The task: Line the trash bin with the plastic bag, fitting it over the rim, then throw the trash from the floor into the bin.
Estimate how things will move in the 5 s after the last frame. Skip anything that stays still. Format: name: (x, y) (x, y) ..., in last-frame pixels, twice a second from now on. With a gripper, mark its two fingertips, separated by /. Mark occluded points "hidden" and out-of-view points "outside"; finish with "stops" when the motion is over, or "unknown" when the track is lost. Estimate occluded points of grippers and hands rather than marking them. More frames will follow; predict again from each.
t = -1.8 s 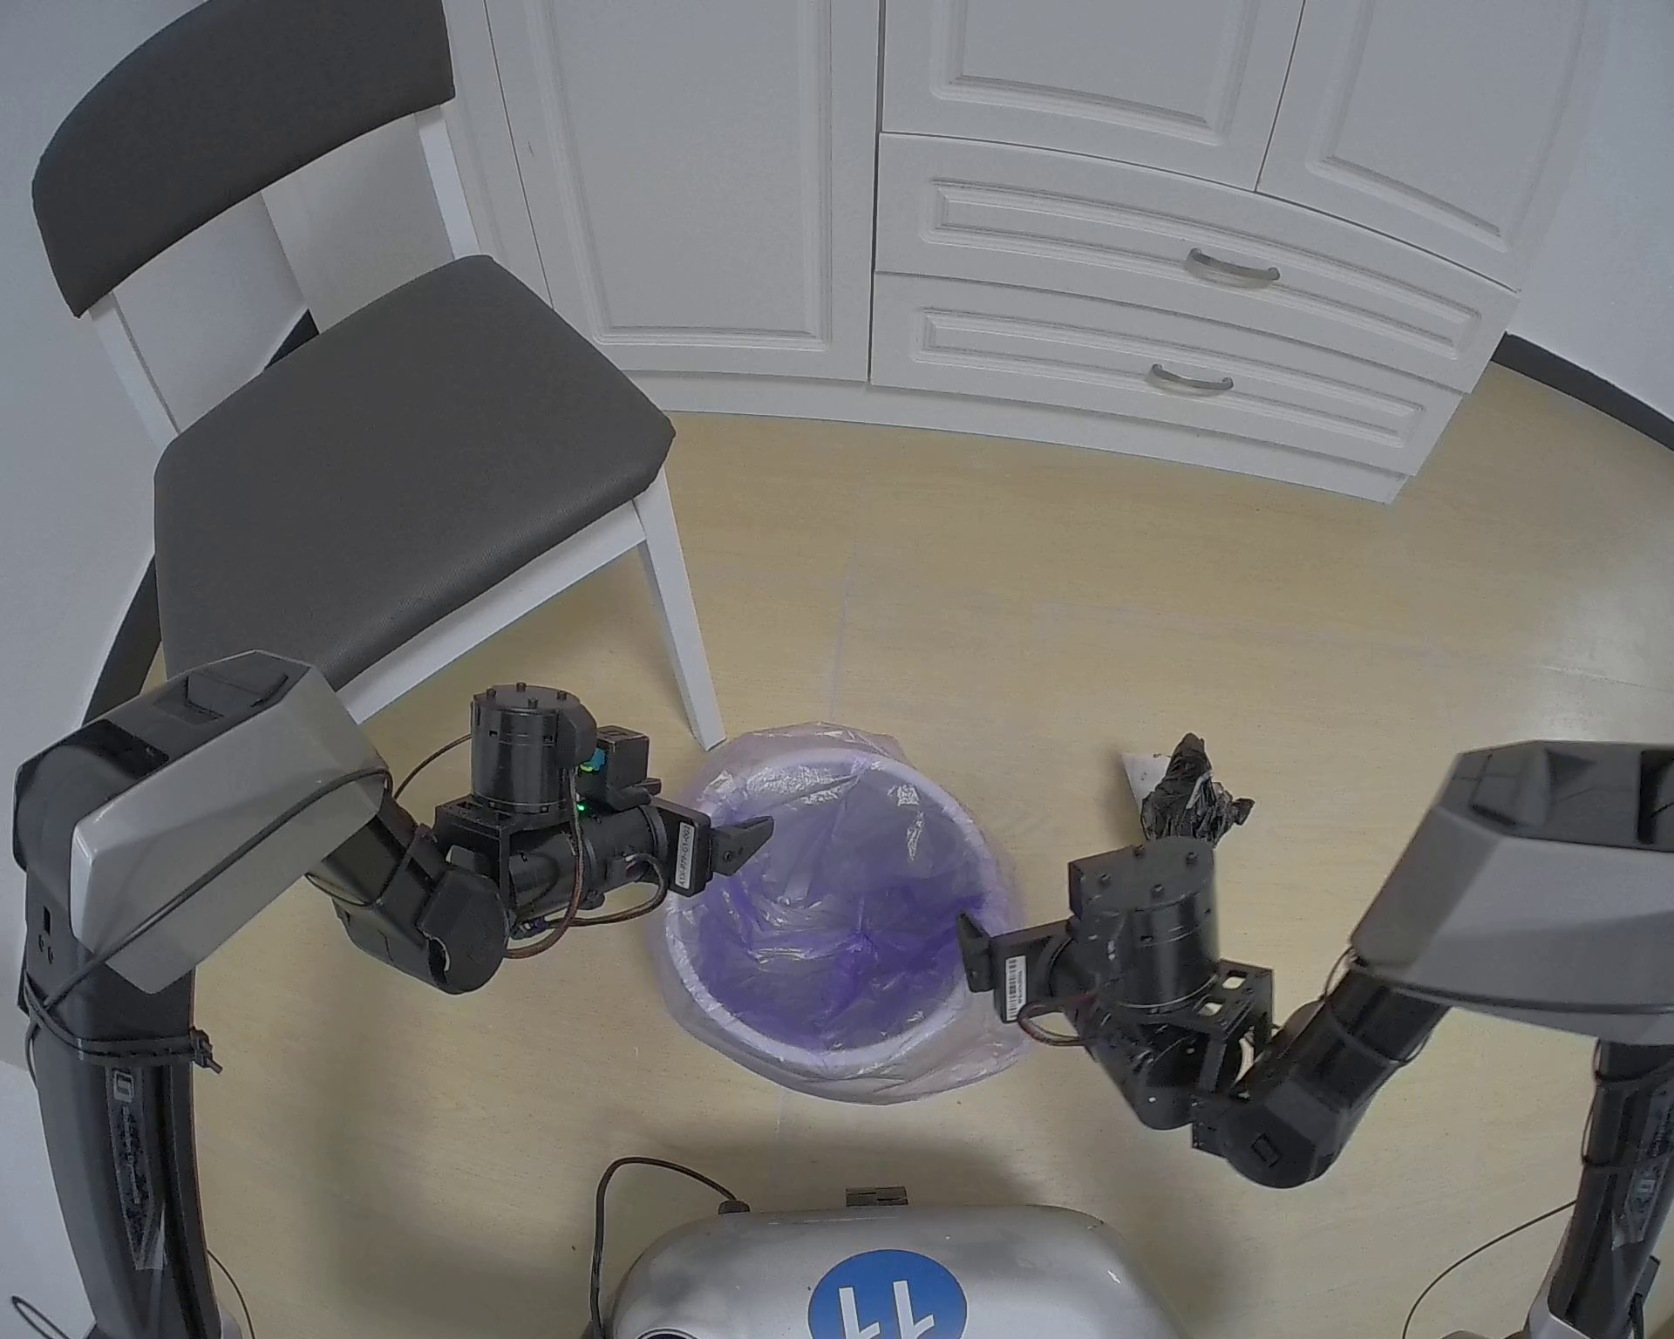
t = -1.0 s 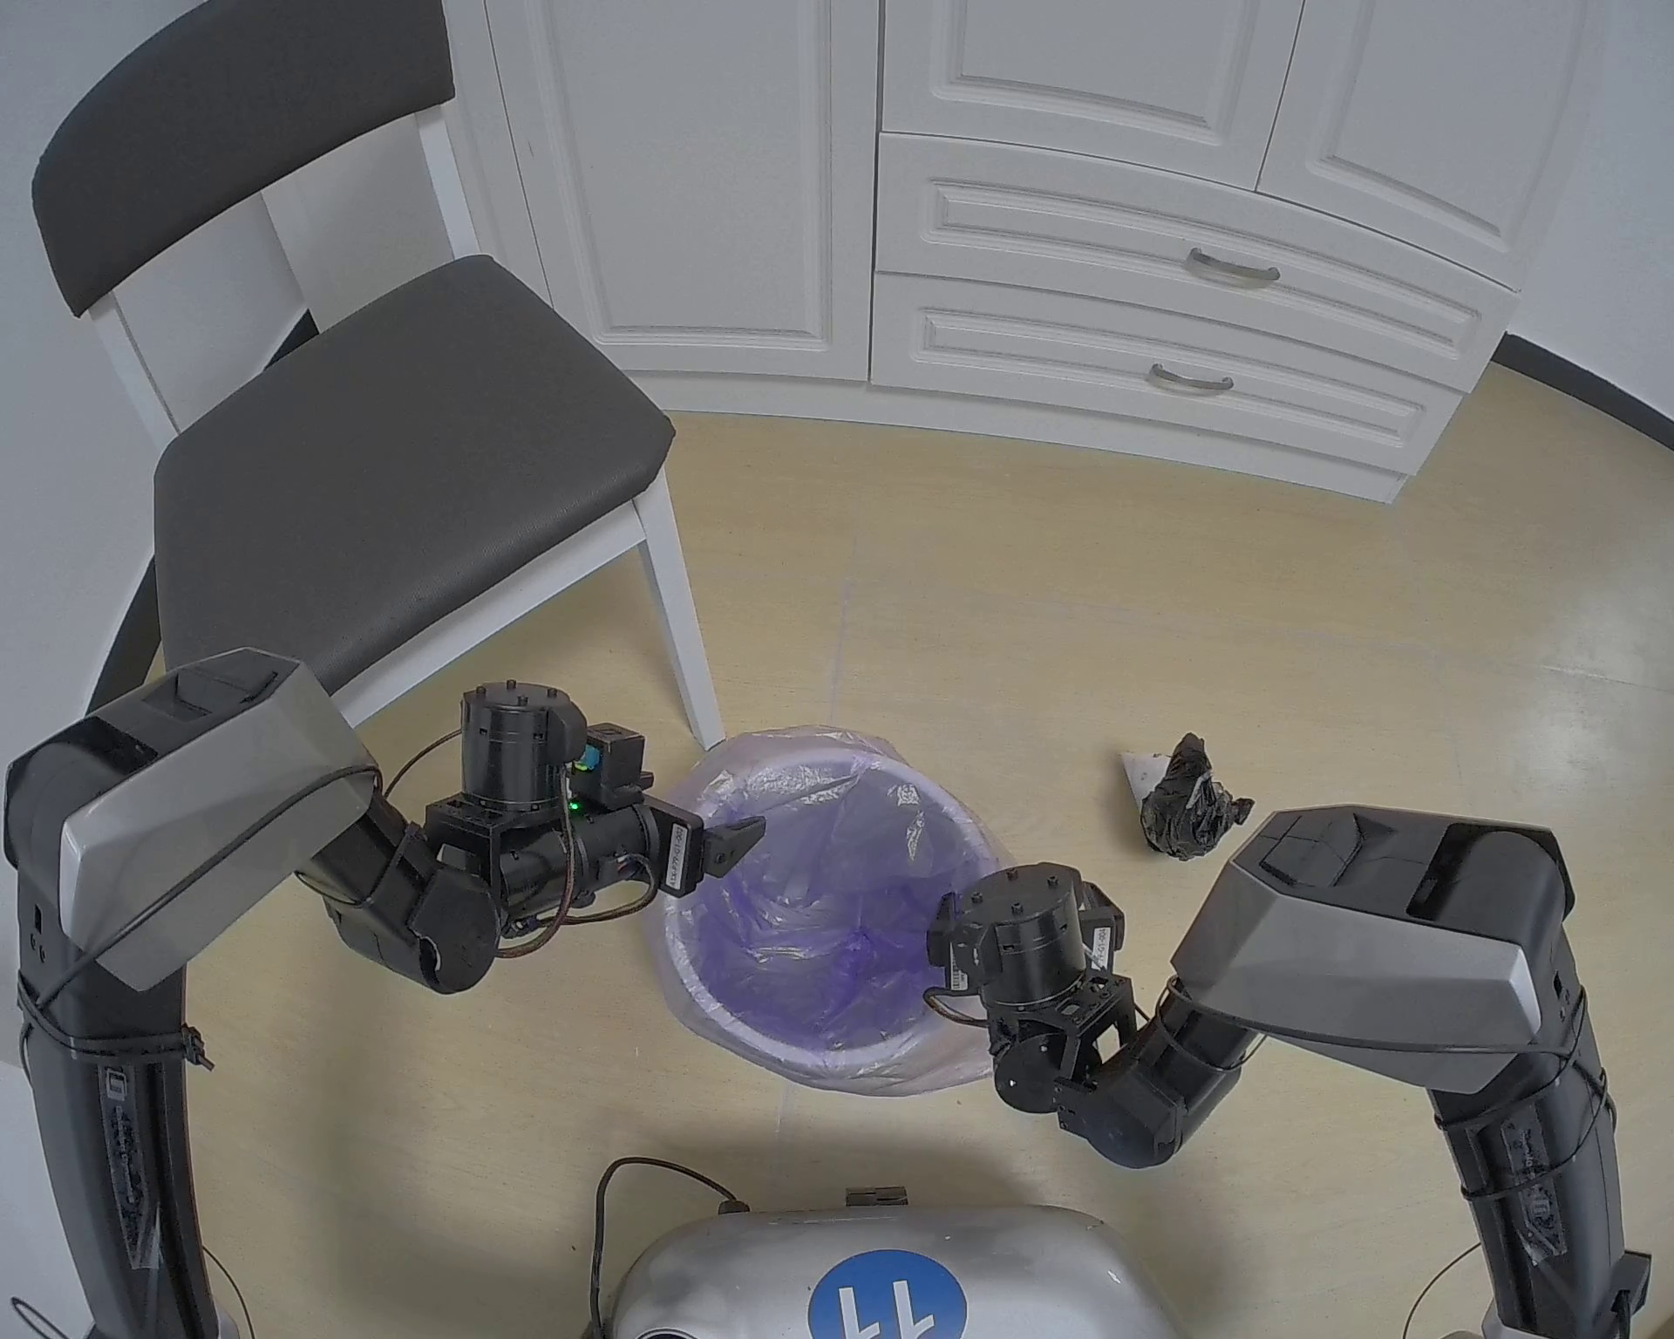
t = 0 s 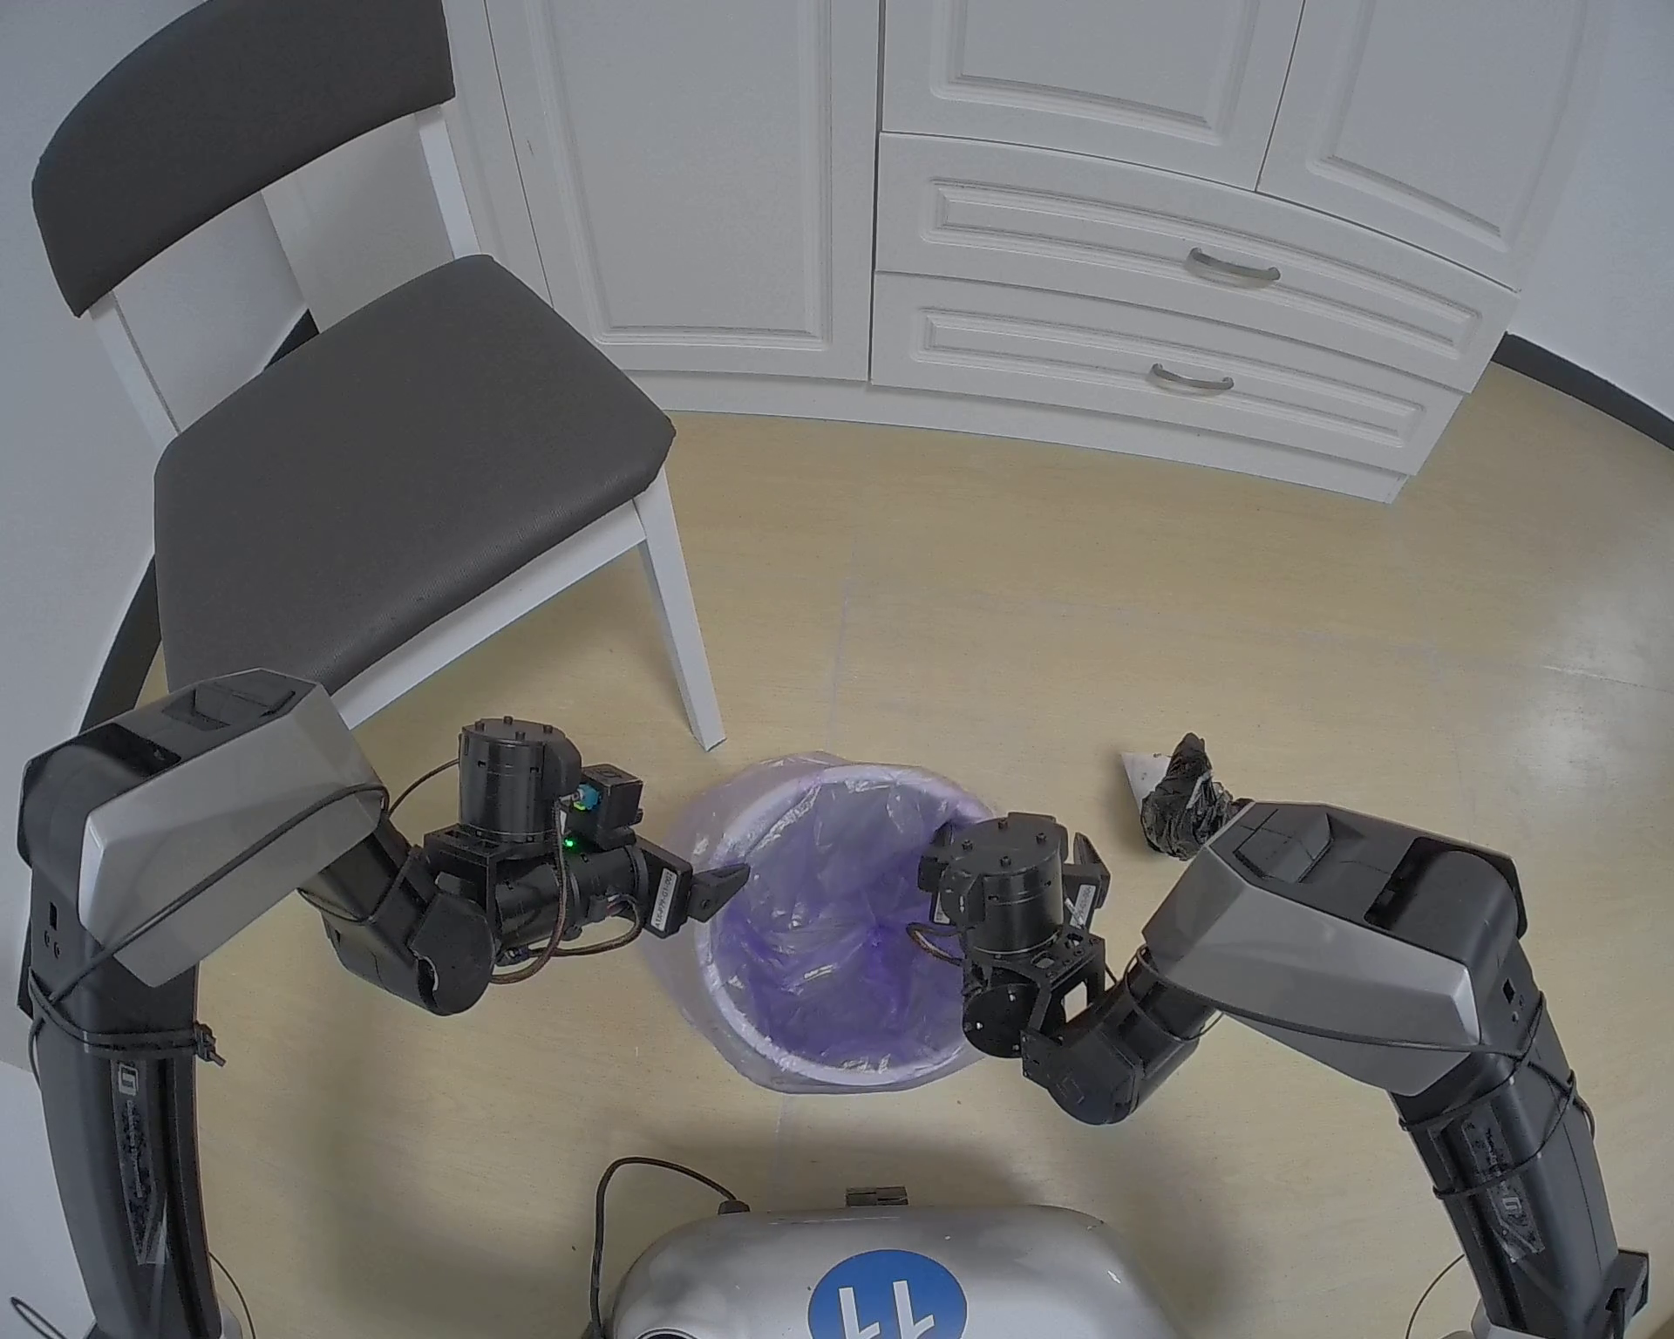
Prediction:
robot's left gripper: (637, 817)/(739, 869) (637, 830)/(737, 887) (627, 837)/(726, 897) (645, 829)/(745, 895) (564, 795)/(663, 859) (584, 846)/(679, 899) (617, 869)/(715, 899) (581, 910)/(683, 938) (475, 967)/(591, 1001) (366, 925)/(494, 960) (286, 870)/(415, 915)
robot's right gripper: (953, 827)/(1076, 841) (967, 911)/(1096, 893) (998, 940)/(1122, 914) (946, 927)/(1079, 902) (973, 875)/(1117, 833) (1019, 857)/(1162, 812) (1045, 836)/(1180, 796) (1138, 792)/(1273, 744) (1270, 787)/(1398, 747) (1392, 749)/(1506, 735) (1371, 650)/(1487, 641)

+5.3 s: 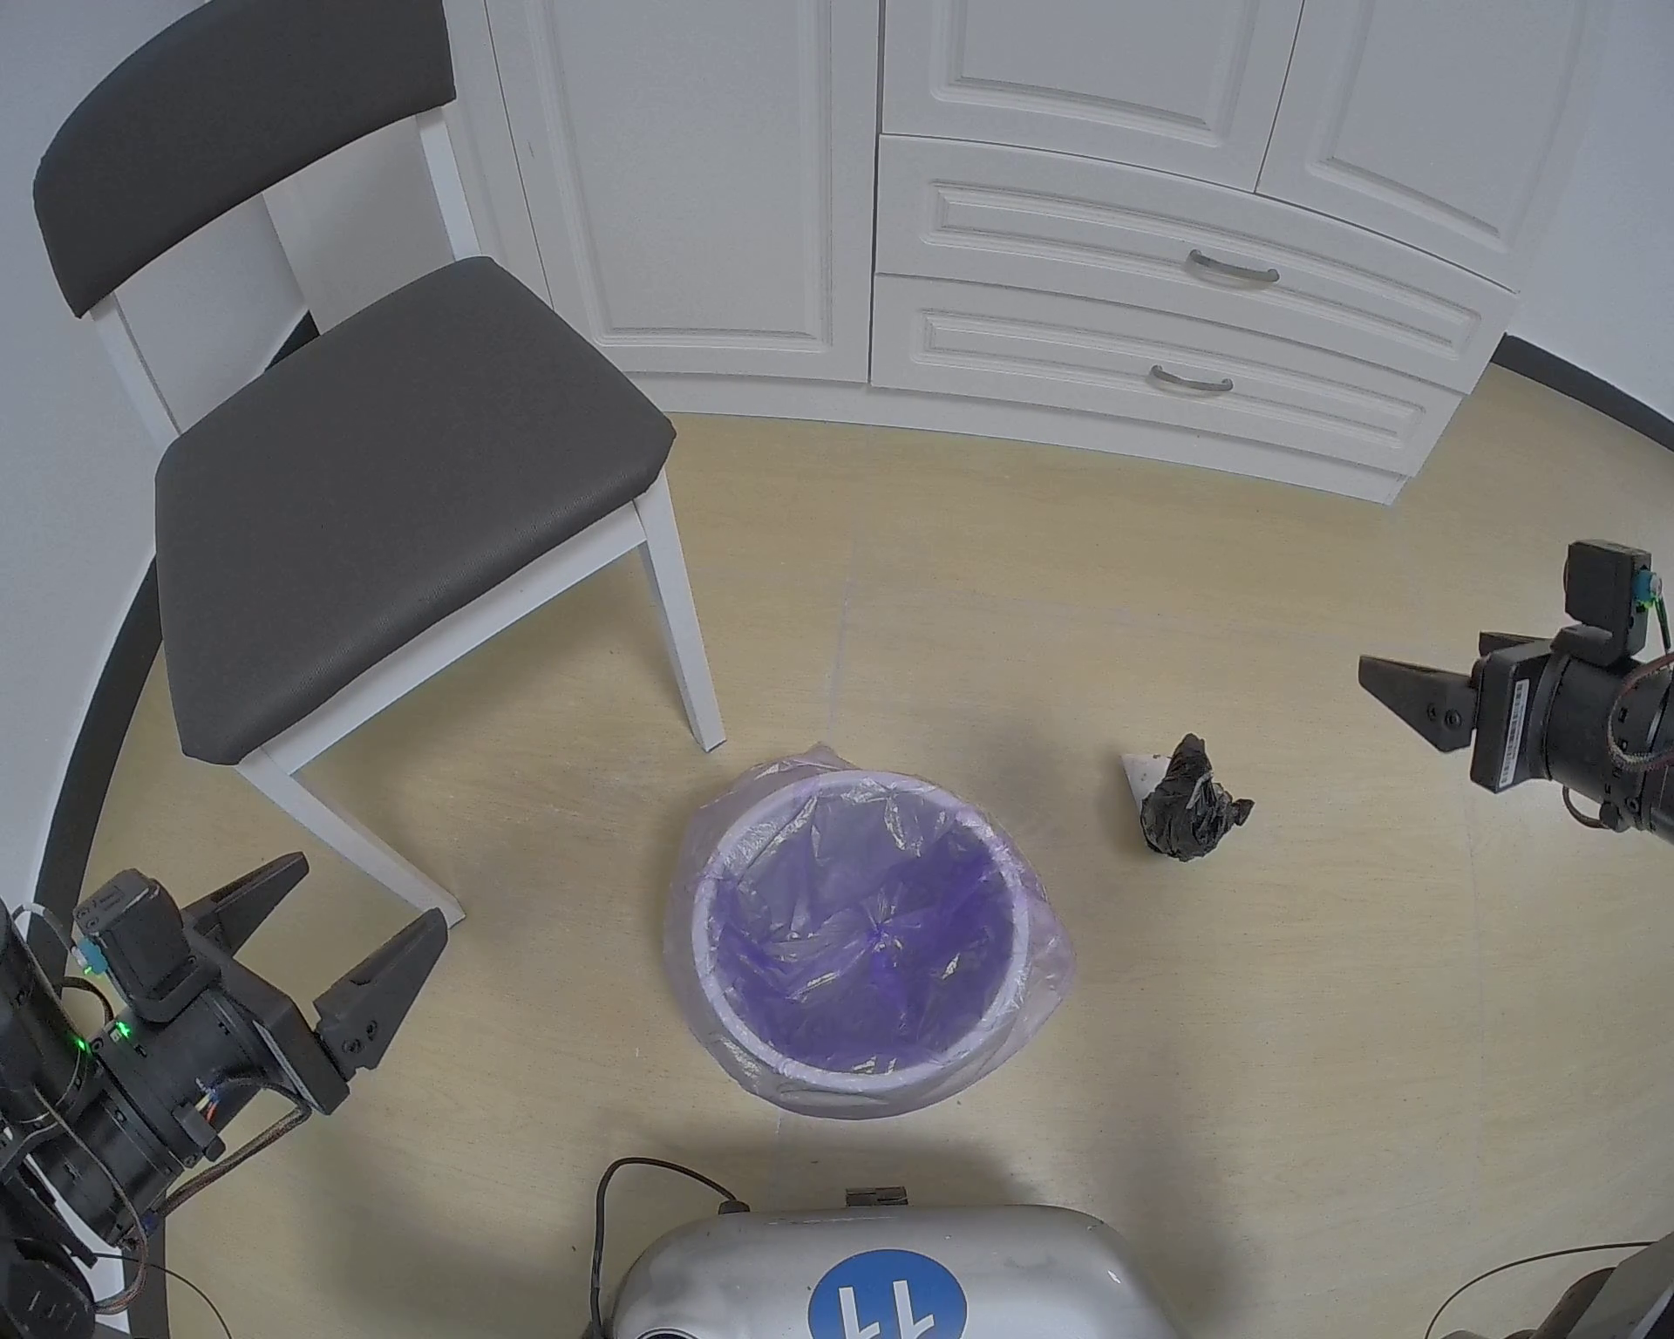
crumpled black and white trash: (1182, 798) (1182, 798) (1182, 798) (1182, 798) (1182, 798) (1182, 798) (1182, 798) (1173, 795) (1165, 800) (1164, 806) (1214, 753)
robot's left gripper: (301, 864)/(433, 918) (264, 816)/(394, 869) (212, 759)/(341, 802) (197, 748)/(325, 787) (197, 744)/(324, 781) (200, 748)/(328, 785) (202, 753)/(330, 793) (203, 756)/(331, 796) (202, 758)/(330, 799) (204, 769)/(337, 821) (200, 767)/(333, 820)
robot's right gripper: (1369, 669)/(1484, 645) (1342, 771)/(1448, 728) (1274, 765)/(1374, 743) (1197, 775)/(1292, 770) (1164, 771)/(1255, 776) (1156, 767)/(1245, 778) (1149, 787)/(1237, 796) (1190, 796)/(1195, 796) (1184, 810)/(1189, 809) (1185, 817)/(1190, 816) (1236, 755)/(1242, 754)

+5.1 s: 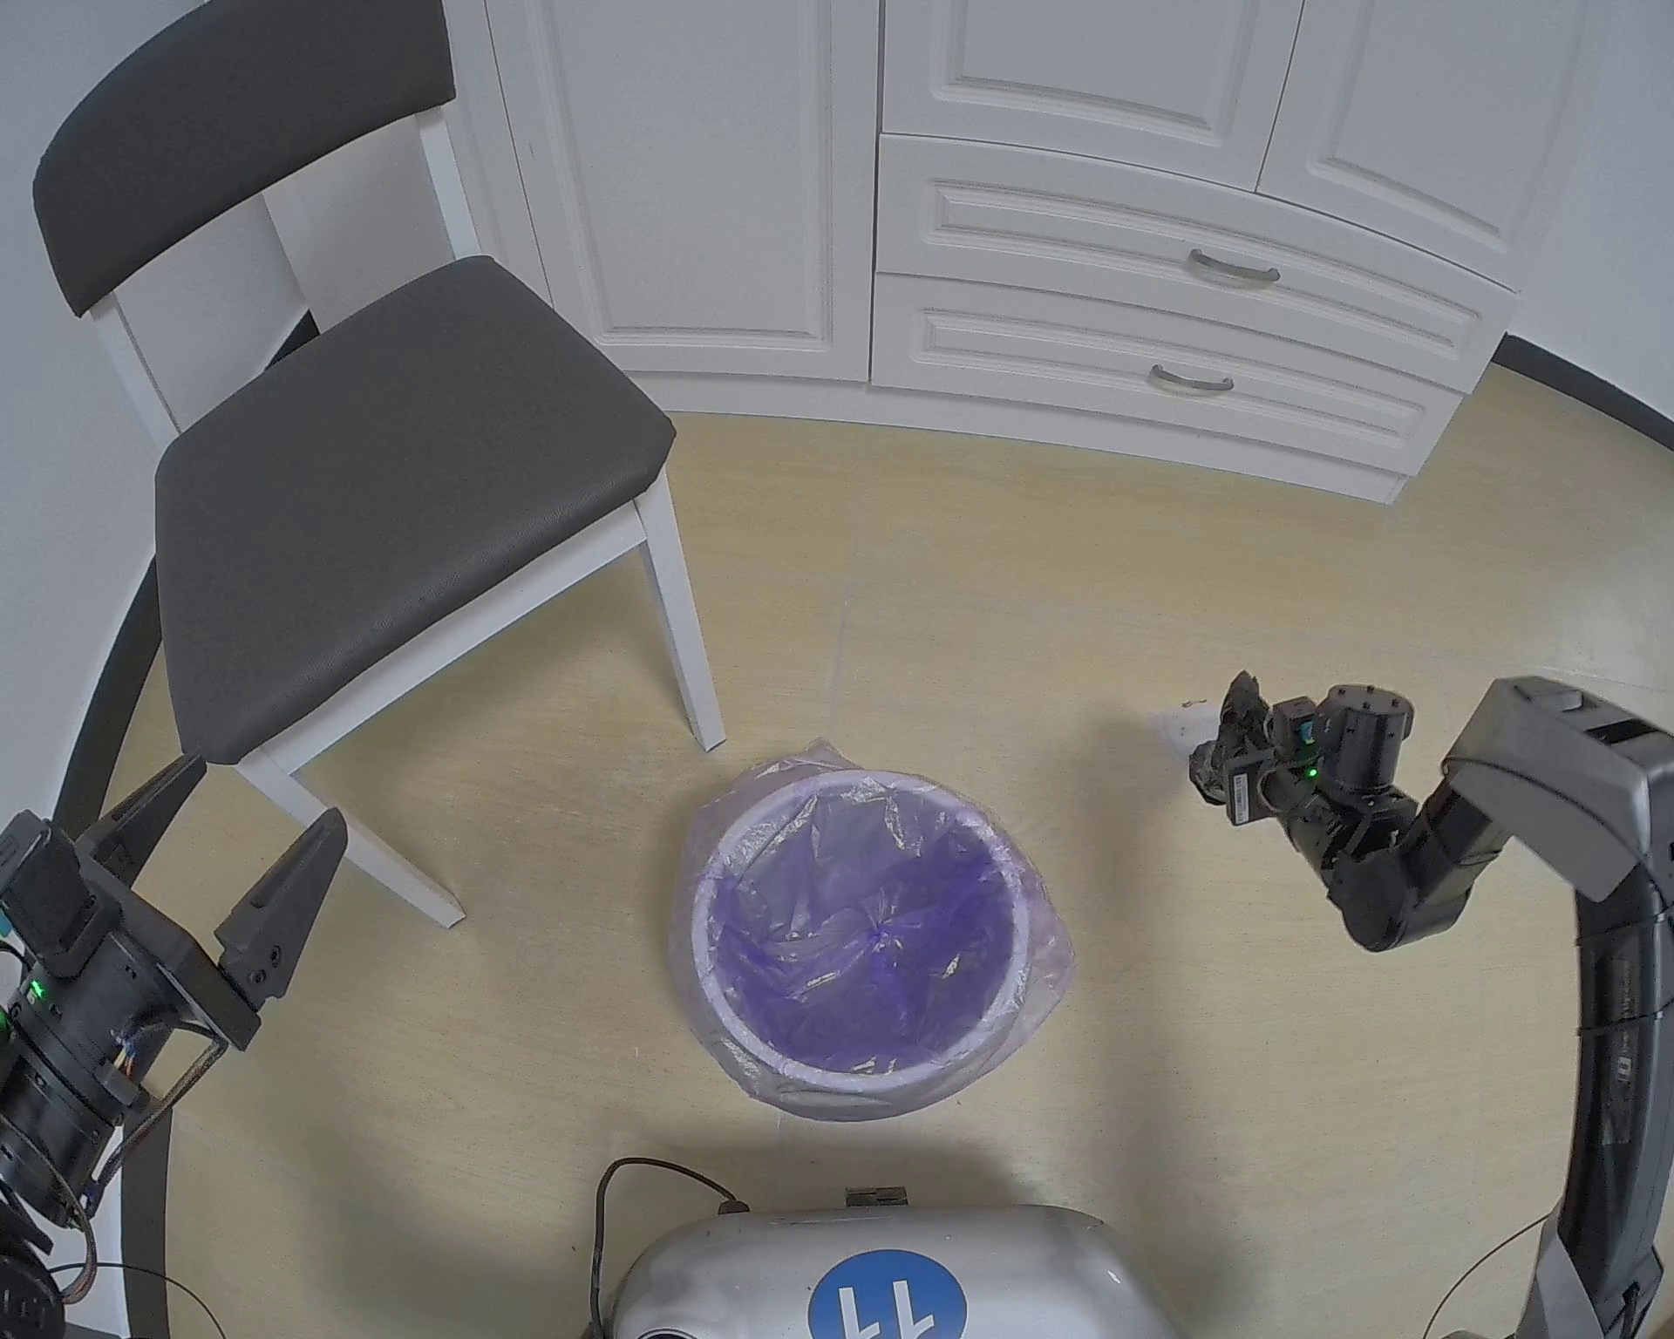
crumpled black and white trash: (1224, 743) (1229, 753) (1044, 816) (917, 870) (855, 955) (870, 960) (863, 967) (842, 974) (820, 982) (846, 966) (858, 953)
robot's left gripper: (198, 765)/(331, 818) (178, 749)/(313, 811) (152, 733)/(290, 806) (129, 715)/(265, 794) (132, 720)/(268, 802) stops
robot's right gripper: (1254, 736)/(1259, 734) (1267, 740)/(1274, 738) (1102, 786)/(1109, 785) (909, 771)/(919, 774) (866, 884)/(876, 886) (866, 917)/(874, 920) (924, 871)/(932, 873) (899, 887)/(907, 890) (798, 944)/(806, 947) (868, 918)/(876, 921) (867, 929)/(874, 932)

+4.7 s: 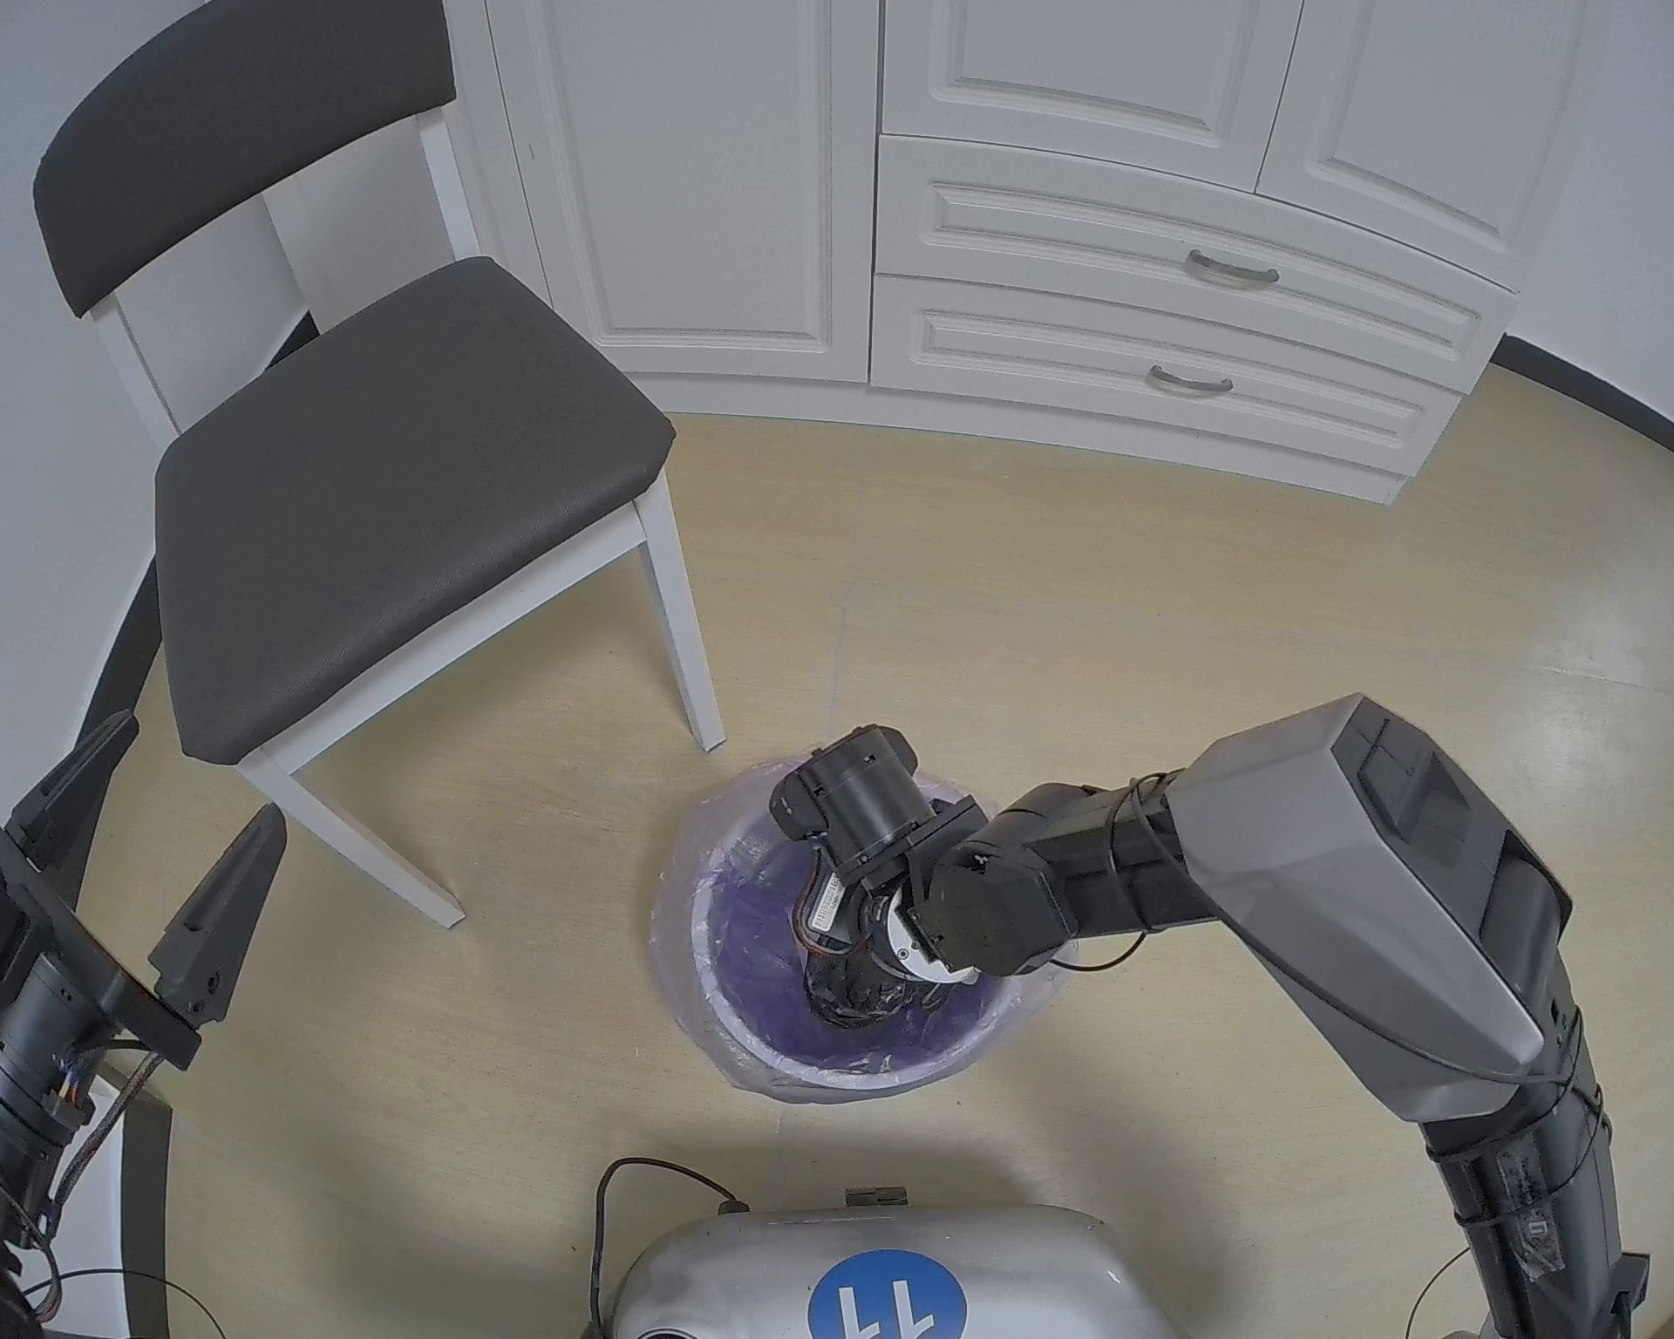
crumpled black and white trash: (861, 957) (856, 951) (857, 936) (869, 910) (880, 920) (876, 948) (869, 960) stops
robot's right gripper: (880, 918)/(887, 920) (864, 937)/(871, 939) (899, 892)/(906, 894) (866, 881)/(873, 884) (869, 829)/(875, 832) (907, 965)/(914, 965) (865, 919)/(872, 921) (871, 902)/(879, 903) (848, 914)/(855, 915) (873, 931)/(880, 932) (869, 939)/(877, 940)

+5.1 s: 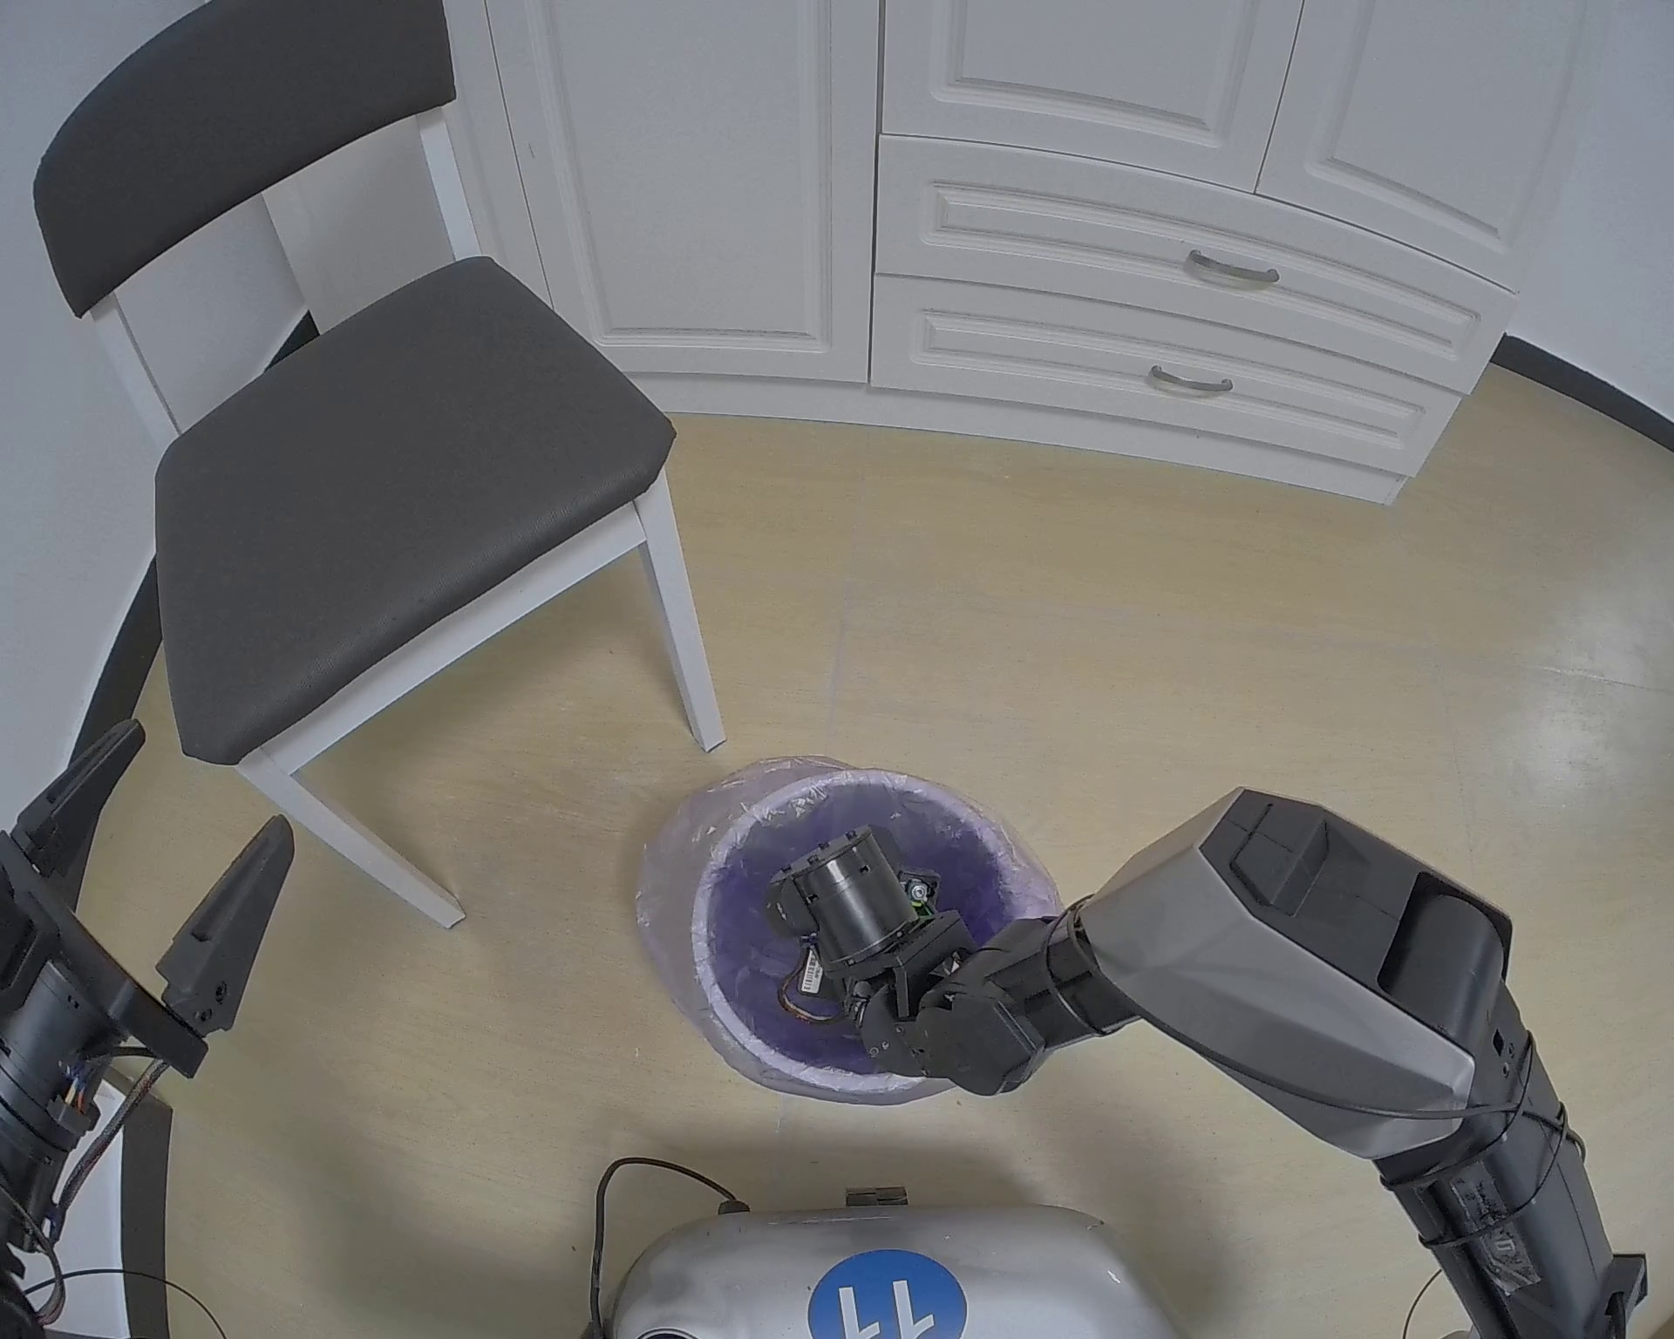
robot's left gripper: (136, 733)/(276, 822) (137, 735)/(277, 825) (173, 780)/(317, 881) (205, 825)/(347, 924) (141, 829)/(275, 909) (74, 798)/(197, 849) (7, 778)/(118, 806) outside/(41, 906) outside outside/(44, 1084) (39, 1098)/(155, 1151)
robot's right gripper: (860, 938)/(887, 943) (807, 904)/(938, 926) (866, 872)/(1017, 868) (1082, 751)/(1223, 701) (1292, 772)/(1405, 723) (1414, 817)/(1519, 785) (1586, 876)/(1672, 854) outside outside outside (1630, 1067)/outside

